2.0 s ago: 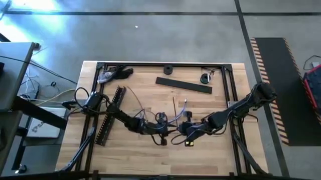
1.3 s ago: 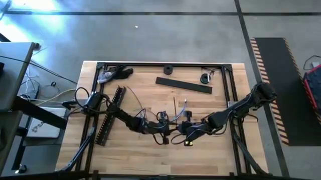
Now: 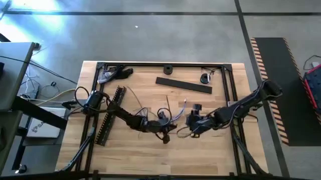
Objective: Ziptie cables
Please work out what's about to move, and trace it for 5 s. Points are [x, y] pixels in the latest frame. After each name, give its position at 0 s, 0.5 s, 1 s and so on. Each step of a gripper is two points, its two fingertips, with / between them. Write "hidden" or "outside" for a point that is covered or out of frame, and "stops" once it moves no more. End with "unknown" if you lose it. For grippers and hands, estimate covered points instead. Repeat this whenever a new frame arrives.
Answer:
black zip tie: [170, 111] [170, 114] [169, 113] [164, 114] [163, 116] [162, 118] [160, 118] [158, 118] stops
left gripper: [177, 127]/[177, 126] [177, 130]/[177, 129] [176, 129]/[176, 129] [176, 131]/[175, 130] [173, 134]/[173, 133] [171, 137]/[171, 135] [172, 135]/[172, 134] [174, 132]/[174, 131] [174, 130]/[174, 129] stops
right gripper: [186, 127]/[186, 120] [175, 106]/[177, 100] [165, 104]/[164, 96] [165, 107]/[163, 100] [163, 107]/[161, 100] [161, 107]/[160, 99] [163, 104]/[163, 96] [167, 99]/[168, 91] [173, 113]/[173, 105] [177, 129]/[177, 120] [174, 129]/[174, 125]

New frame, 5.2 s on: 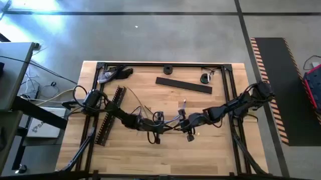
black zip tie: [157, 118] [162, 114] [170, 112] [172, 109] [172, 107] [174, 106] [177, 109] [175, 114] stops
left gripper: [174, 129]/[174, 127] [172, 127]/[172, 125] [161, 121]/[162, 117] [166, 121]/[166, 117] [175, 122]/[174, 119] [180, 122]/[180, 119] [180, 119]/[180, 118] [177, 122]/[176, 120] [177, 128]/[178, 122] [178, 131]/[179, 123] [178, 131]/[179, 126]
right gripper: [173, 129]/[174, 127] [173, 128]/[173, 127] [178, 129]/[178, 127] [179, 126]/[179, 124] [180, 123]/[180, 121] [181, 121]/[181, 119] [180, 125]/[180, 123] [177, 131]/[177, 130] [174, 130]/[174, 128] stops

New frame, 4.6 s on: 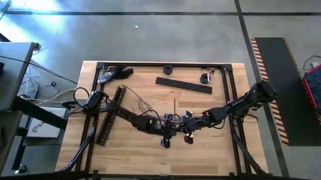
left gripper: [178, 132]/[180, 123] [178, 131]/[179, 126] [177, 130]/[177, 129] [176, 130]/[176, 129] [175, 130]/[175, 129] [175, 130]/[175, 129] [175, 130]/[175, 129] [175, 127]/[175, 126] [176, 126]/[176, 124] [177, 124]/[177, 123] [178, 123]/[178, 122]
right gripper: [174, 129]/[174, 127] [174, 129]/[174, 127] [180, 136]/[177, 126] [177, 105]/[178, 97] [172, 102]/[173, 94] [172, 106]/[173, 99] [172, 106]/[172, 103] [172, 105]/[172, 103] [174, 110]/[173, 108] [176, 119]/[176, 116] [178, 127]/[178, 125]

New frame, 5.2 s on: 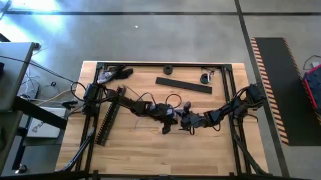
left gripper: [178, 123]/[178, 122] [178, 125]/[178, 123] [178, 125]/[178, 123] [177, 123]/[177, 122] [176, 122]/[176, 120] [176, 121]/[176, 120] [176, 121]/[176, 120] [176, 120]/[176, 119] [180, 117]/[179, 116] stops
right gripper: [179, 129]/[179, 127] [178, 129]/[179, 127] [178, 129]/[178, 126] [179, 131]/[176, 118] [180, 134]/[174, 115] [181, 137]/[174, 117] [180, 134]/[174, 117] [178, 126]/[178, 117] [181, 124]/[184, 116] [182, 121]/[184, 115] [182, 118]/[183, 114]

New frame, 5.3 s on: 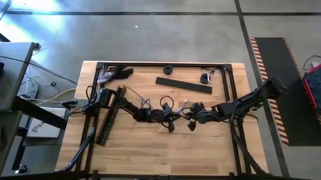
left gripper: [182, 116]/[181, 115] [182, 116]/[181, 115] [182, 116]/[182, 115] [182, 117]/[182, 115] [182, 119]/[180, 115] [182, 120]/[180, 115] [181, 123]/[180, 118] [181, 124]/[180, 119] stops
right gripper: [182, 116]/[183, 114] [185, 122]/[185, 116] [185, 122]/[186, 116] [183, 119]/[183, 116] [182, 119]/[182, 116] [181, 119]/[181, 116] [181, 118]/[181, 116] [182, 119]/[182, 117] [183, 120]/[183, 118] [184, 120]/[184, 118] [184, 123]/[184, 120]

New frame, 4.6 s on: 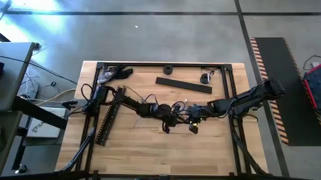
left gripper: [184, 123]/[183, 120] [184, 124]/[183, 122] [184, 123]/[184, 121] [185, 122]/[185, 121] [185, 121]/[184, 120] [185, 121]/[184, 119] [185, 120]/[184, 118] [185, 120]/[184, 118] [185, 118]/[184, 117] [183, 114]/[183, 112] [183, 116]/[183, 115]
right gripper: [184, 120]/[184, 118] [184, 123]/[184, 121] [184, 123]/[184, 121] [185, 124]/[185, 120] [186, 124]/[186, 120] [187, 124]/[188, 119] [186, 124]/[187, 117] [185, 122]/[186, 118] [185, 119]/[186, 118] [193, 125]/[195, 120] [186, 122]/[188, 116]

